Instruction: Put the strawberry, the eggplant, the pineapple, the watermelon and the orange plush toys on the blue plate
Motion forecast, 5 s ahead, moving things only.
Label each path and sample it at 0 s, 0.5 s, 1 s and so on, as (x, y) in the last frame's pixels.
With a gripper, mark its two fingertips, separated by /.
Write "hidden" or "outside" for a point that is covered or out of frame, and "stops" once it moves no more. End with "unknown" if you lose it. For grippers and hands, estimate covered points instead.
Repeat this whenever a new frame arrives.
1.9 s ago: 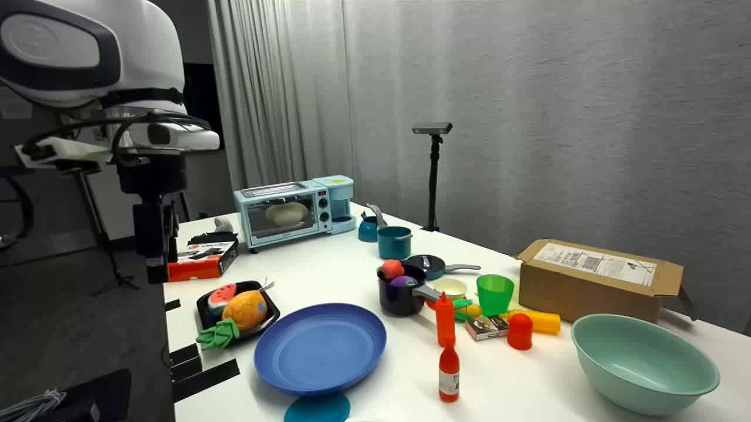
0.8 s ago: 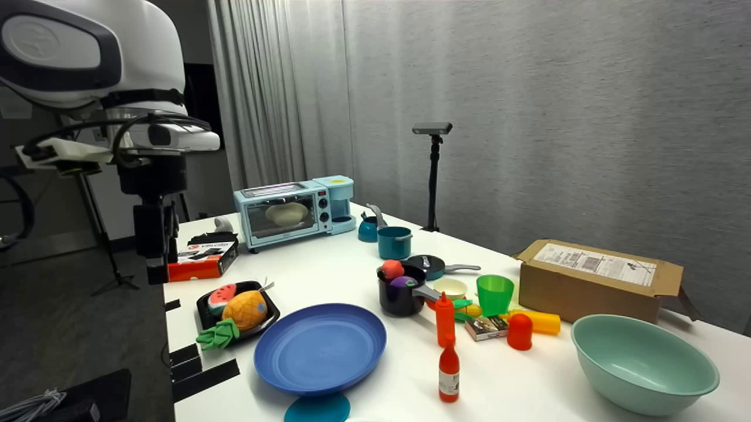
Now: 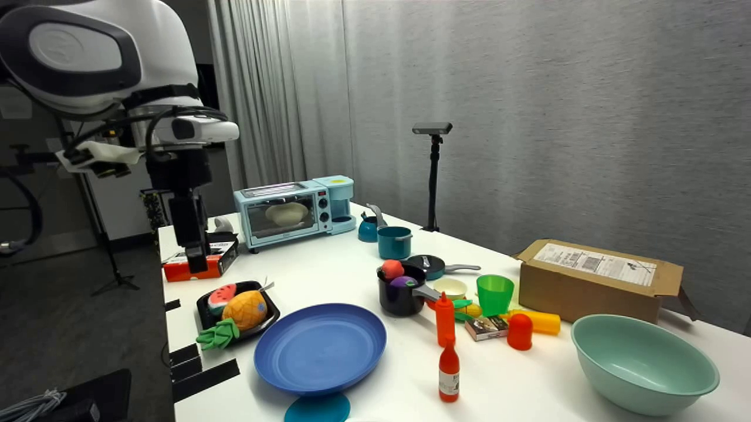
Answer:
red strawberry plush: (393, 270) (393, 270) (393, 270) (393, 270) (393, 270) (393, 270) (393, 270) (393, 270) (394, 272) (393, 255) (368, 244)
gripper: (201, 269)/(205, 254) (283, 242)/(276, 231) (336, 229)/(324, 220) (338, 228)/(326, 220) (356, 217)/(343, 209) (382, 233)/(366, 222) (395, 251)/(375, 238) (398, 268)/(382, 251) (398, 277)/(388, 266) (399, 265)/(397, 263) (371, 242)/(368, 241)

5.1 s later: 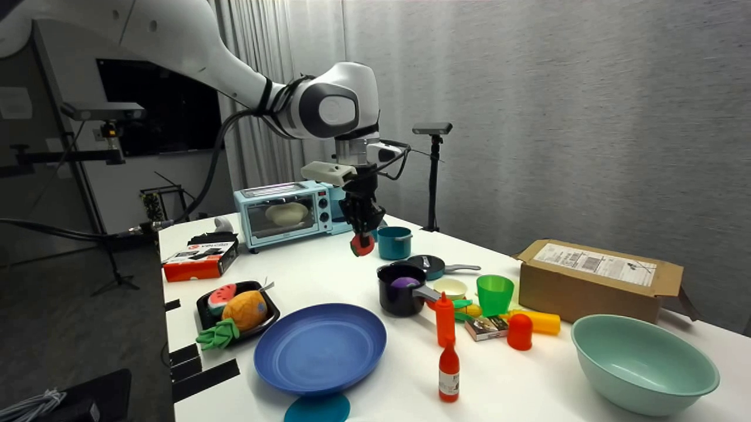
red strawberry plush: (363, 244) (347, 283) (344, 308) (350, 319) stops
gripper: (366, 246)/(363, 244) (351, 285)/(347, 284) (348, 306)/(338, 301) (383, 286)/(358, 275) (407, 259)/(381, 247) (408, 266)/(392, 251) (412, 281)/(403, 265) (409, 285)/(402, 270) (409, 289)/(405, 279) (414, 264)/(414, 264) (414, 229)/(410, 226)

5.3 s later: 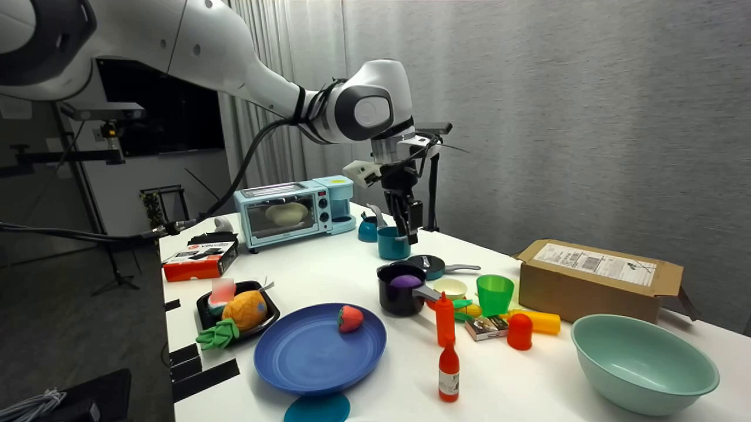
gripper: (414, 244)/(404, 236) (406, 272)/(392, 255) (415, 292)/(402, 274) (422, 290)/(408, 271) (421, 268)/(408, 249) (406, 264)/(397, 243) (403, 282)/(395, 260) (405, 292)/(396, 269) (405, 294)/(396, 272) (412, 291)/(406, 280) (412, 278)/(412, 278)

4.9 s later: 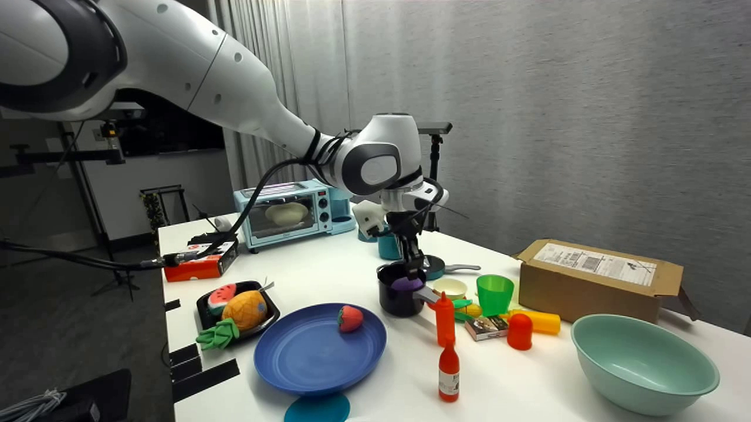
purple eggplant plush: (406, 288) (406, 288) (405, 288) (405, 288) (406, 271) (391, 274) (370, 286) (349, 297) (343, 316) (338, 335) (338, 339)
gripper: (413, 280)/(412, 279) (411, 283)/(407, 276) (410, 290)/(398, 274) (405, 292)/(400, 285) (406, 274)/(404, 272) (383, 238)/(381, 237) (367, 257)/(364, 256) (346, 292)/(343, 290) (348, 297)/(335, 285) (362, 247)/(346, 235) (363, 244)/(348, 233)

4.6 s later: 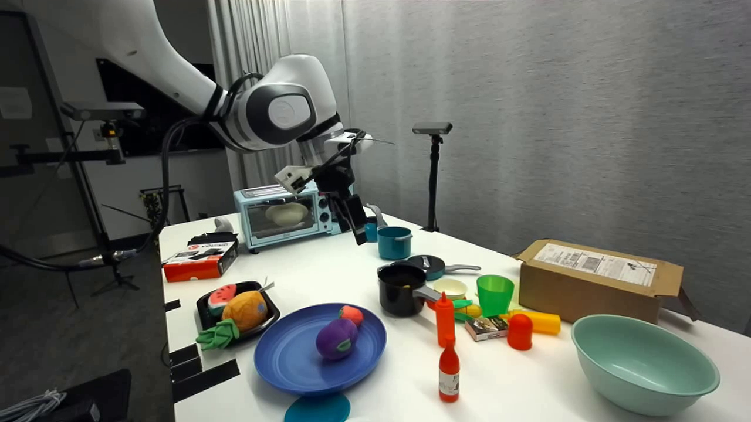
pineapple plush: (236, 318) (236, 318) (236, 318) (236, 318) (236, 318) (236, 318) (236, 318) (236, 318) (239, 316) (244, 310) (280, 292)
gripper: (363, 242)/(347, 231) (363, 244)/(348, 233) (362, 246)/(347, 234) (346, 259)/(324, 248) (301, 283)/(277, 269) (270, 305)/(242, 287) (268, 318)/(239, 299) (262, 312)/(234, 294) (252, 311)/(230, 298) (252, 302)/(245, 299) (286, 282)/(282, 281)

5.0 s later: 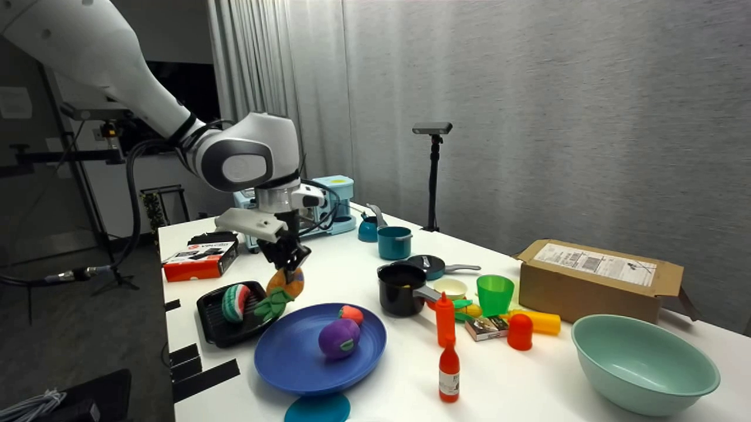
pineapple plush: (280, 292) (322, 298) (316, 315) (306, 332) (302, 340) stops
watermelon slice plush: (235, 302) (235, 302) (235, 302) (235, 302) (235, 302) (235, 302) (235, 302) (235, 302) (235, 302) (238, 301) (266, 283)
gripper: (286, 282)/(282, 281) (333, 287)/(329, 286) (314, 321)/(309, 319) (326, 321)/(305, 311) (340, 277)/(311, 265) (295, 272)/(265, 259) (290, 274)/(261, 262) (283, 284)/(255, 270) (248, 304)/(220, 290) (246, 301)/(232, 295) (266, 281)/(262, 280)

